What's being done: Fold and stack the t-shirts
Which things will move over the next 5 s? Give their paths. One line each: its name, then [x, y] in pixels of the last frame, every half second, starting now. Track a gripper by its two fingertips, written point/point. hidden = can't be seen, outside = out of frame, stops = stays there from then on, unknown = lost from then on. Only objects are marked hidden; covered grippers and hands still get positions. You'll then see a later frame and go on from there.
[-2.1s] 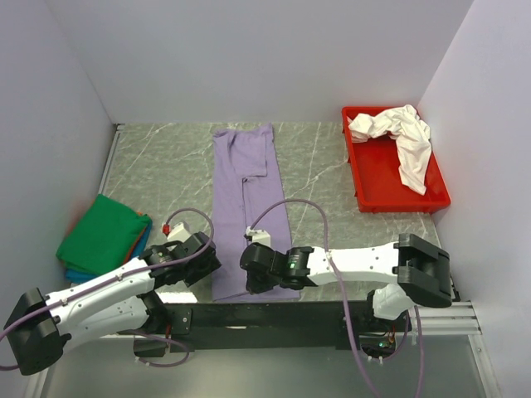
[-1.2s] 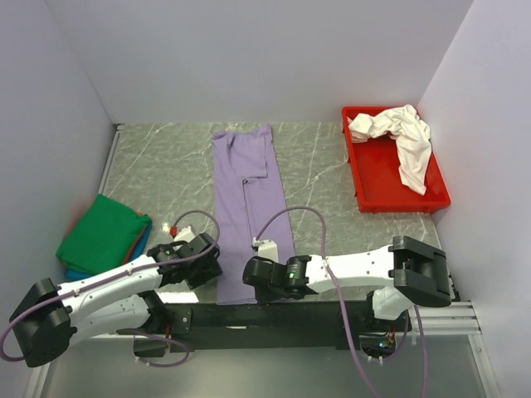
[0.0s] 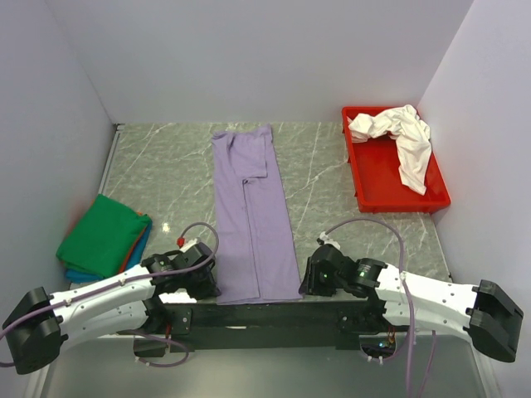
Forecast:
purple t-shirt: [253, 218] [253, 218] [253, 218] [253, 216] [252, 205] [251, 193] [250, 182] [250, 182] [250, 183] [251, 194] [255, 227]
robot's left gripper: [215, 294]/[219, 292] [215, 296]/[222, 293] [222, 298]/[222, 298] [228, 284]/[228, 284] [228, 224]/[228, 224] [221, 192]/[221, 192] [219, 184]/[219, 184] [209, 189]/[226, 174] [235, 203]/[244, 197] [239, 221]/[248, 216] [242, 263]/[252, 258]
robot's right gripper: [300, 291]/[307, 291] [296, 293]/[302, 294] [296, 294]/[300, 294] [295, 282]/[295, 282] [276, 208]/[276, 208] [279, 176]/[279, 176] [280, 176]/[280, 176] [281, 172]/[288, 175] [272, 200]/[279, 201] [274, 222]/[281, 223] [277, 271]/[284, 272]

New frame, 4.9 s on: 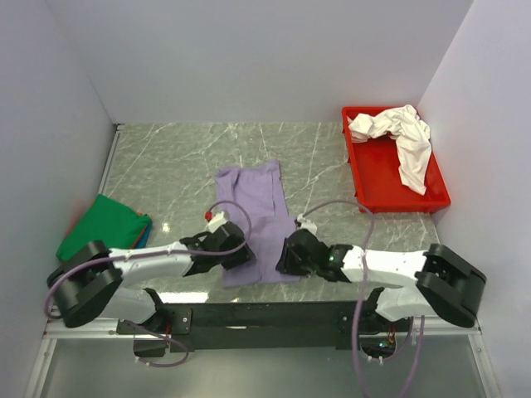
purple t-shirt: [256, 226] [255, 234] stops
robot's left gripper: [243, 260]/[253, 255] [213, 219]/[228, 208] [210, 176]/[222, 167] [217, 173]/[222, 170] [222, 163]/[222, 163] [216, 173]/[221, 170] [216, 174]/[222, 171] [219, 173]/[223, 171] [221, 168]/[221, 168] [216, 168]/[216, 168] [216, 164]/[218, 162]
robot's right gripper: [277, 267]/[284, 268] [280, 221]/[289, 223] [280, 167]/[289, 168] [279, 168]/[288, 170] [280, 174]/[288, 176] [252, 198]/[262, 197] [251, 197]/[260, 197] [251, 201]/[261, 201] [254, 204]/[263, 204] [260, 207]/[269, 207] [260, 207]/[269, 207]

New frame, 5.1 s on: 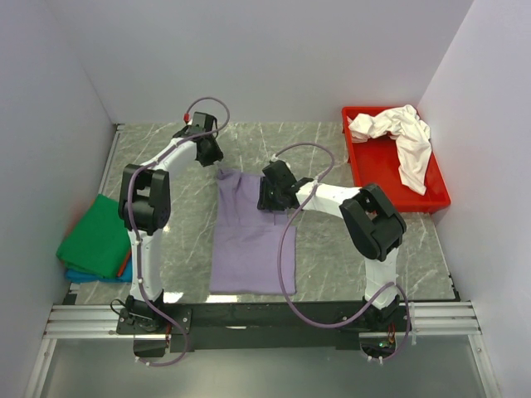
robot's left gripper: [213, 163]/[220, 160] [209, 168]/[218, 163] [221, 189]/[222, 189] [222, 201]/[222, 201] stops
robot's right gripper: [260, 207]/[269, 207] [269, 201]/[278, 202] [278, 179]/[286, 181] [276, 184]/[283, 185] [276, 184]/[282, 185] [274, 184]/[279, 185] [273, 183]/[277, 184] [272, 184]/[275, 185] [272, 182]/[272, 182] [282, 178]/[282, 178] [284, 189]/[291, 191]

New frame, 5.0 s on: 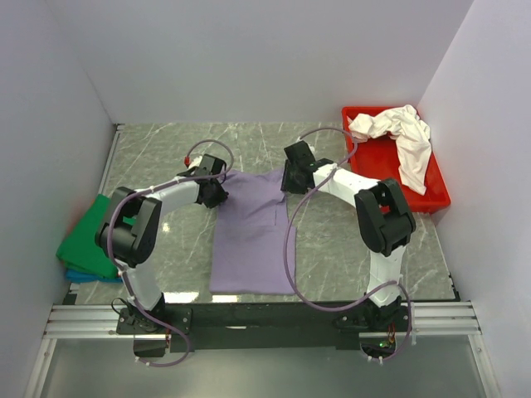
purple t-shirt: [253, 235] [253, 235] [253, 235] [253, 235] [253, 235] [253, 232] [254, 217] [254, 201] [254, 196] stops
robot's left gripper: [220, 203]/[224, 200] [205, 219]/[215, 211] [205, 266]/[215, 258] [207, 290]/[214, 285] [211, 296]/[217, 292] [212, 287]/[212, 287] [215, 239]/[215, 239] [214, 178]/[214, 178] [205, 170]/[221, 156] [207, 198]/[223, 184] [211, 208]/[228, 196]
robot's right gripper: [284, 189]/[291, 191] [293, 216]/[301, 217] [291, 271]/[299, 272] [290, 291]/[297, 292] [289, 293]/[292, 294] [293, 285]/[293, 285] [296, 234]/[296, 234] [288, 171]/[288, 171] [287, 158]/[294, 161] [270, 196]/[278, 197] [278, 209]/[286, 209]

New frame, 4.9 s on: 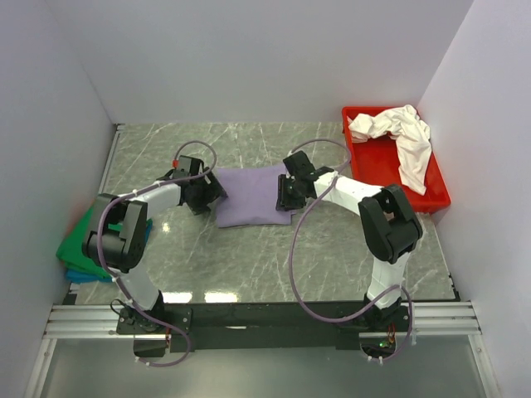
purple t-shirt: [254, 196] [255, 195] [254, 193] [255, 192] [214, 192] [160, 194] [141, 195] [128, 193] [116, 198] [108, 217] [104, 226]
robot's left gripper: [210, 209]/[227, 196] [215, 204]/[232, 192] [214, 199]/[229, 187] [221, 193]/[221, 193] [180, 191]/[180, 191] [130, 184]/[130, 184] [114, 177]/[114, 177] [104, 169]/[104, 169] [89, 169]/[89, 169] [82, 253]/[83, 221] [92, 233]/[99, 202]
robot's right gripper: [278, 208]/[285, 209] [288, 196]/[295, 198] [281, 185]/[288, 186] [283, 182]/[290, 183] [286, 182]/[293, 184] [278, 191]/[285, 192] [273, 189]/[280, 189] [272, 188]/[280, 189] [273, 188]/[280, 188] [263, 196]/[272, 196] [256, 203]/[267, 202]

